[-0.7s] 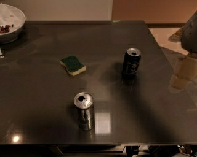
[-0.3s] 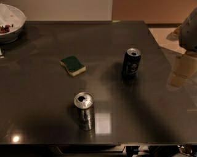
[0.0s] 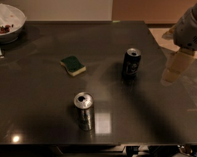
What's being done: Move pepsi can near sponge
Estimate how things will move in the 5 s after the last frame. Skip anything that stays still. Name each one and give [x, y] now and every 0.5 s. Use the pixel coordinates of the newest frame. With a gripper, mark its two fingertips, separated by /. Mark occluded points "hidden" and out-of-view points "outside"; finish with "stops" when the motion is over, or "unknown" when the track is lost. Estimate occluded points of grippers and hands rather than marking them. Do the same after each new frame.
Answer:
dark blue pepsi can: [131, 63] [131, 63] [131, 63] [131, 63] [131, 63] [129, 62] [123, 60] [111, 59] [102, 61] [97, 63] [95, 62]
robot gripper: [165, 83]/[163, 36] [155, 78]/[156, 38] [145, 75]/[149, 40] [138, 73]/[142, 44] [132, 71]/[135, 48] [128, 66]/[132, 50] [121, 62]/[125, 48] [108, 61]/[113, 48] [100, 63]/[104, 49] [94, 65]/[98, 51] [92, 64]/[96, 50]

